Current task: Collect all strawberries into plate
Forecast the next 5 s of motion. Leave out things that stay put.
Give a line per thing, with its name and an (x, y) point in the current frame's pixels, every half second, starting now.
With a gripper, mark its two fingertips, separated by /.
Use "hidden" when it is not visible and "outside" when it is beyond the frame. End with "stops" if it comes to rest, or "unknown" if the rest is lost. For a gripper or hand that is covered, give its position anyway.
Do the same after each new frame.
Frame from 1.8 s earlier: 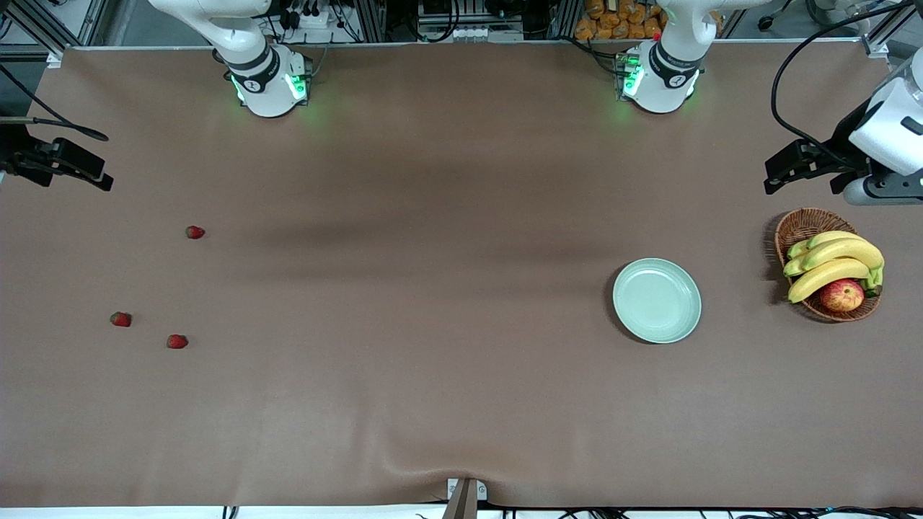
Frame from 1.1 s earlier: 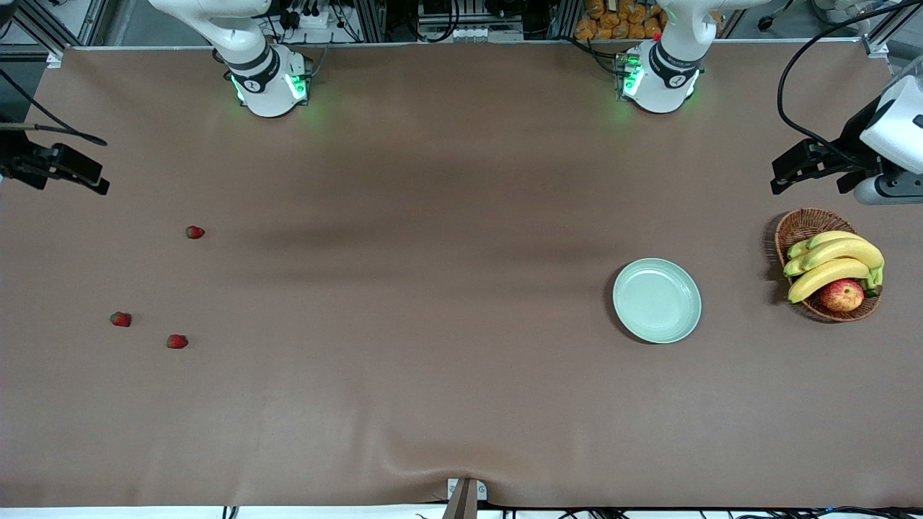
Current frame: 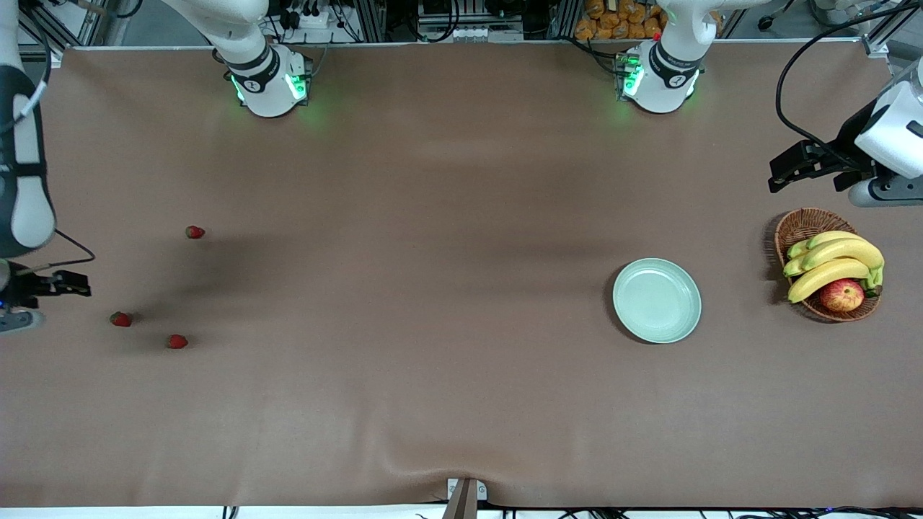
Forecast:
red strawberry: (121, 319) (121, 319) (121, 319) (121, 319) (122, 323) (115, 338) (160, 352) hidden hidden hidden (479, 306)
robot's left gripper: (773, 188)/(833, 186) (772, 188)/(832, 186) (772, 189)/(831, 186) (769, 190)/(829, 187) (767, 192)/(826, 189) (767, 192)/(826, 189) (765, 193)/(824, 190) (765, 194)/(823, 191) (764, 195)/(822, 192) (752, 209)/(807, 206) (705, 234)/(757, 234)
robot's right gripper: (34, 301)/(83, 290) (73, 328)/(114, 306) (98, 325)/(131, 301) (100, 328)/(133, 304) (104, 323)/(121, 312) (99, 338)/(112, 328) (159, 356)/(169, 343) (321, 338)/(329, 324) (437, 301)/(444, 290) (463, 286)/(471, 276) (450, 305)/(472, 279)

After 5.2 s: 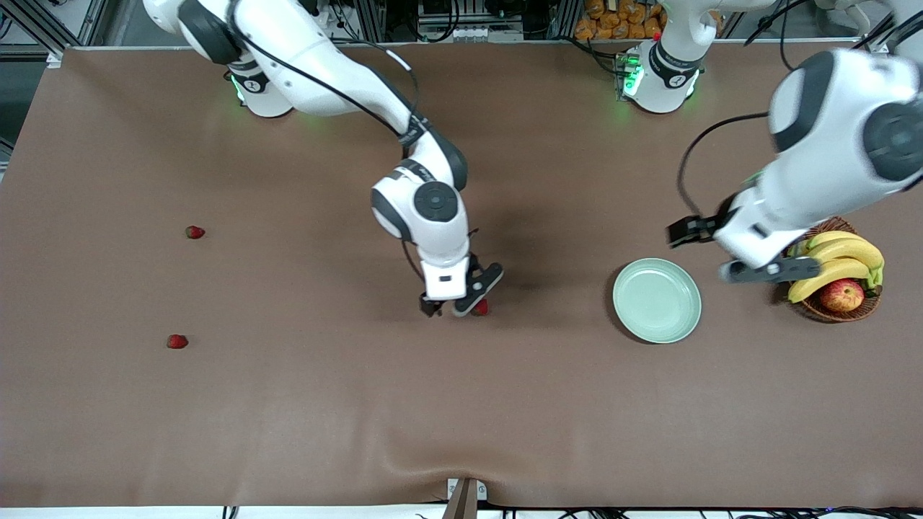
robot's left gripper: (673, 245)/(723, 242) (567, 286)/(610, 275) (490, 304)/(528, 292) (471, 305)/(501, 294) (468, 307)/(492, 298) (472, 306)/(485, 301) (486, 320)/(499, 314) (576, 308)/(591, 302) (640, 298)/(655, 294) (651, 305)/(676, 296) (668, 303)/(709, 289)
robot's right gripper: (435, 312)/(461, 285) (313, 353)/(357, 331) (194, 369)/(245, 358) (159, 369)/(209, 362) (162, 349)/(208, 346) (112, 320)/(157, 322) (124, 344)/(169, 334) (125, 352)/(162, 325) (140, 371)/(164, 335) (162, 363)/(182, 328) (168, 357)/(181, 334)

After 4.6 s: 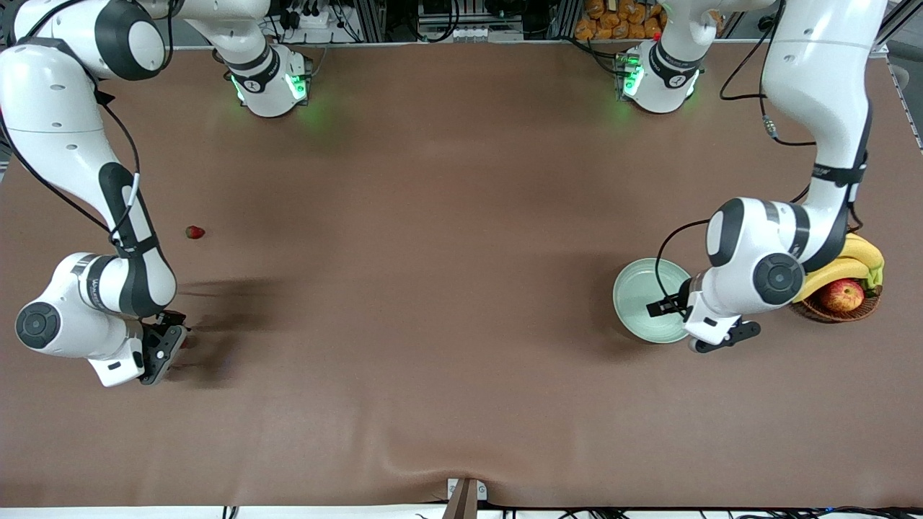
red strawberry: hidden hidden (177, 347) hidden hidden hidden hidden hidden (476, 290) hidden hidden
robot's left gripper: (655, 308)/(688, 297) (676, 298)/(718, 284) (695, 274)/(741, 259) (723, 249)/(773, 233) (696, 227)/(749, 216) (633, 237)/(682, 224) (580, 258)/(622, 241) (538, 279)/(572, 256) (493, 296)/(518, 266) (471, 308)/(490, 278) (467, 307)/(482, 282)
robot's right gripper: (162, 363)/(182, 328) (171, 353)/(179, 338) (169, 357)/(177, 344) (189, 358)/(194, 343) (302, 344)/(307, 329) (413, 324)/(421, 311) (466, 298)/(475, 289) (452, 315)/(477, 292) (341, 331)/(380, 308) (192, 315)/(235, 299) (138, 273)/(177, 263)

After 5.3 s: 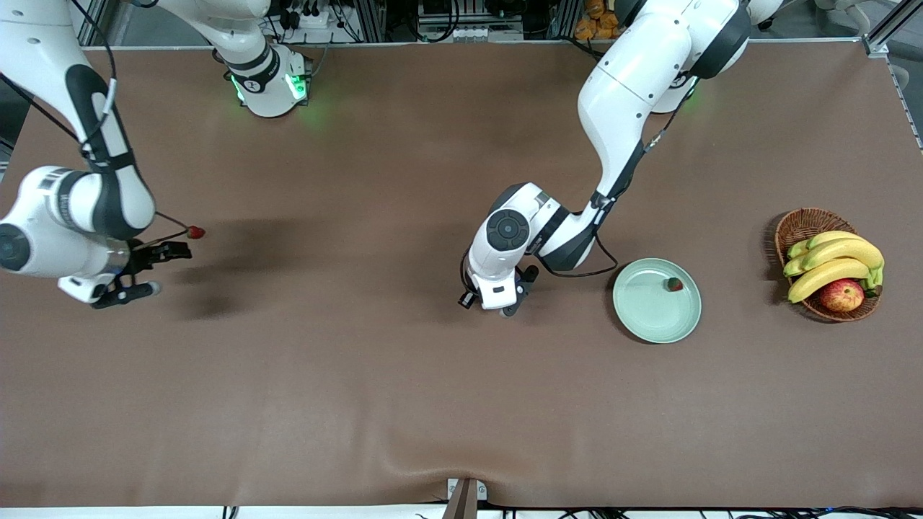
red strawberry: (195, 232) hidden hidden hidden hidden hidden hidden hidden hidden hidden (470, 296)
robot's left gripper: (468, 299)/(477, 286) (491, 308)/(500, 297) (590, 300)/(603, 292) (649, 298)/(663, 294) (640, 299)/(660, 295) (631, 304)/(671, 296) (590, 309)/(627, 293) (536, 317)/(566, 289) (531, 319)/(552, 286) (509, 324)/(522, 289) (467, 318)/(480, 284)
robot's right gripper: (149, 262)/(185, 252) (178, 245)/(210, 231) (178, 237)/(209, 224) (185, 232)/(199, 226) (186, 238)/(198, 233) (222, 281)/(234, 271) (301, 318)/(312, 306) (402, 316)/(413, 306) (459, 300)/(471, 292) (436, 313)/(469, 294) (305, 321)/(350, 310)

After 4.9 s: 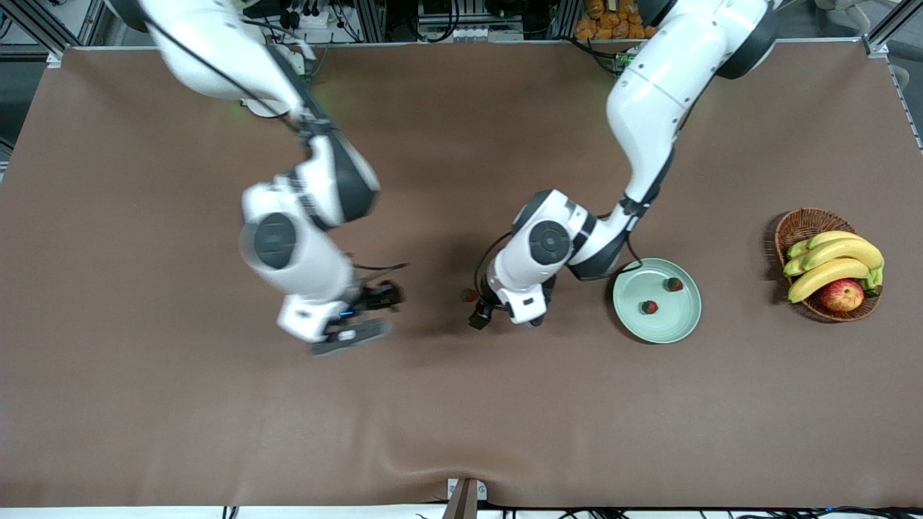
red strawberry: (470, 296) hidden hidden hidden hidden hidden hidden (629, 291) stops
robot's left gripper: (474, 319)/(486, 285) (461, 314)/(474, 283) (463, 306)/(469, 293) (500, 323)/(506, 310) (586, 313)/(596, 301) (628, 296)/(638, 286) (624, 300)/(643, 280) (655, 307)/(688, 279) (727, 269)/(772, 247) (763, 227)/(819, 215) (778, 194)/(838, 189)
robot's right gripper: (350, 323)/(392, 308) (186, 290)/(236, 285) (47, 210)/(104, 214) (29, 181)/(90, 186) (41, 180)/(102, 179) (36, 173)/(98, 172) (36, 168)/(96, 169) (22, 168)/(84, 170) (18, 174)/(79, 177) (13, 169)/(75, 172) (19, 164)/(80, 167)

